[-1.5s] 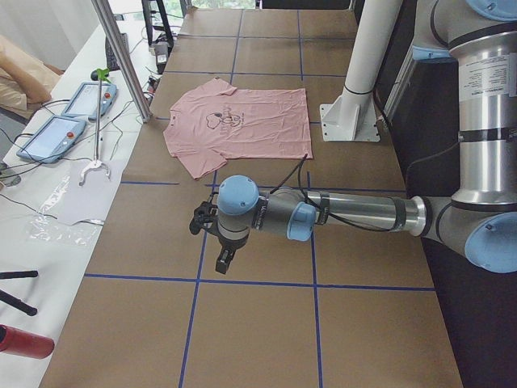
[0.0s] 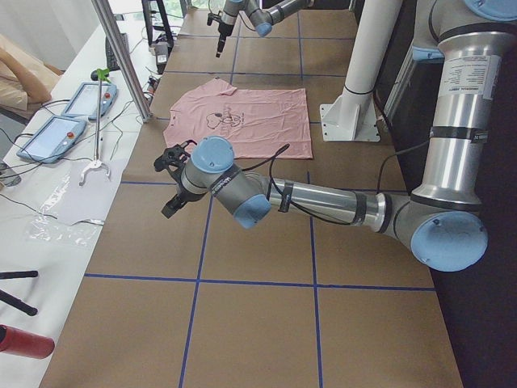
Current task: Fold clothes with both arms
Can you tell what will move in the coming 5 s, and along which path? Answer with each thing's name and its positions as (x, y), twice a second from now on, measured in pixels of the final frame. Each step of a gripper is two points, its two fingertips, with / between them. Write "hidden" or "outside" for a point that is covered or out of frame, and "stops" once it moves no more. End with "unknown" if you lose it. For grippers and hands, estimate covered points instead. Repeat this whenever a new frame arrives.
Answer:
robot's left gripper: (171, 212)/(192, 194) (171, 213)/(193, 194) (171, 213)/(193, 194) (171, 213)/(193, 194) (171, 213)/(193, 195) (172, 214)/(193, 195) (173, 216)/(195, 197) (173, 216)/(195, 197) (173, 216)/(195, 197) (179, 211)/(198, 191) (186, 189)/(196, 172)
robot's right gripper: (219, 57)/(220, 50) (216, 73)/(217, 67) (216, 78)/(218, 73) (217, 81)/(218, 76) (218, 81)/(219, 77) (217, 80)/(217, 79) (213, 81)/(213, 81) (211, 94)/(212, 94) (211, 102)/(213, 97) (211, 92)/(213, 82) (218, 58)/(216, 50)

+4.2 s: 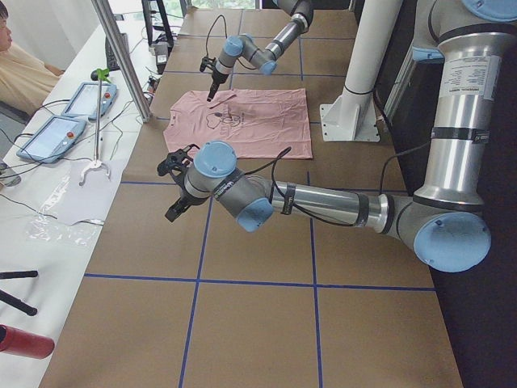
robot's left gripper: (174, 216)/(195, 197) (184, 201)/(199, 181) (186, 182)/(193, 167) (184, 177)/(188, 165) (189, 181)/(191, 171) (189, 181)/(192, 171) (192, 180)/(194, 171) (195, 180)/(197, 172) (196, 170)/(196, 170) (200, 151)/(200, 151) (207, 136)/(207, 136)
robot's right gripper: (210, 101)/(213, 93) (213, 76)/(213, 68) (222, 44)/(219, 37) (226, 35)/(223, 28) stops

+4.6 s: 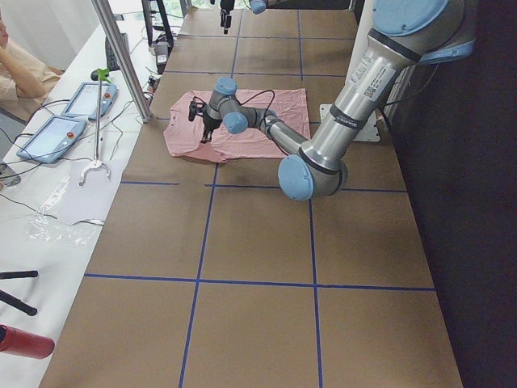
robot's left gripper: (203, 144)/(203, 144) (207, 136)/(207, 136) (205, 135)/(205, 130) (213, 133)/(215, 119) (239, 128)/(243, 113) (272, 135)/(274, 119) (303, 148)/(302, 134) (310, 155)/(308, 144) (311, 160)/(309, 150) stops
robot's right gripper: (227, 35)/(223, 28) (226, 35)/(223, 28) (226, 35)/(223, 28) (232, 41)/(231, 35) (257, 63)/(258, 57) (284, 81)/(285, 75) (298, 86)/(298, 79) stops

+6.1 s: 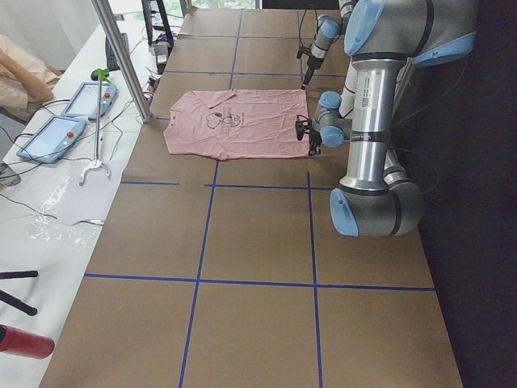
pink T-shirt: (238, 124) (238, 124) (238, 124) (238, 124) (238, 124) (243, 123) (251, 121) (256, 120) (249, 122) (242, 124) (240, 124)
robot's left gripper: (310, 155)/(310, 154) (311, 154)/(311, 154) (311, 154)/(311, 154) (311, 154)/(311, 154) (311, 154)/(311, 153) (311, 147)/(311, 146) (322, 120)/(322, 120) (316, 101)/(316, 101) (268, 111)/(268, 111) (239, 122)/(239, 122) (220, 135)/(220, 135)
robot's right gripper: (303, 90)/(305, 85) (305, 91)/(306, 87) (304, 92)/(306, 88) (305, 91)/(305, 90) (305, 90)/(305, 90) (307, 81)/(307, 80) (315, 59)/(315, 59) (314, 48)/(314, 48) (288, 57)/(288, 57) (256, 57)/(256, 56) (234, 68)/(234, 68)

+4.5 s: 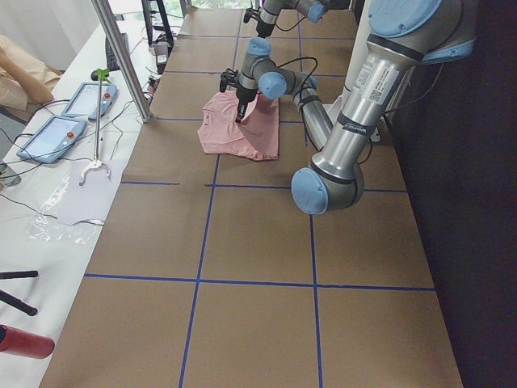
robot's left gripper: (239, 122)/(239, 122) (220, 135)/(220, 135) (208, 150)/(208, 150) (208, 155)/(208, 155) (209, 155)/(209, 155) (209, 155)/(211, 148) (224, 154)/(230, 138) (252, 156)/(254, 142) (264, 159)/(265, 149) (267, 160)/(268, 151) (267, 158)/(268, 155)
robot's right gripper: (256, 57)/(256, 57) (234, 68)/(234, 68) (224, 83)/(224, 83) (223, 85)/(223, 85) (221, 82)/(221, 82) (220, 84)/(221, 81) (223, 76)/(225, 67) (226, 73)/(228, 64) stops

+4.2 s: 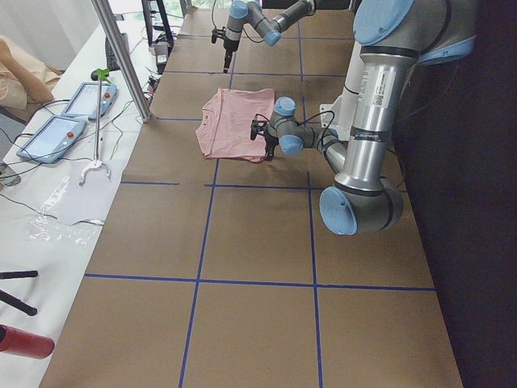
pink T-shirt: (238, 125) (237, 126) (236, 126) (236, 126) (227, 133) (218, 141) (215, 143) stops
robot's left gripper: (266, 160)/(267, 150) (267, 160)/(268, 152) (267, 157)/(267, 157) (262, 159)/(262, 159) (229, 172)/(229, 172) (188, 179)/(188, 179) (175, 181)/(176, 178) (176, 175)/(186, 163) stops
robot's right gripper: (226, 73)/(228, 64) (226, 73)/(228, 64) (226, 73)/(228, 64) (226, 74)/(228, 64) (227, 74)/(228, 65) (227, 75)/(229, 66) (227, 78)/(229, 69) (218, 95)/(223, 89) (221, 109)/(225, 104) (225, 113)/(227, 108) (225, 113)/(227, 109)

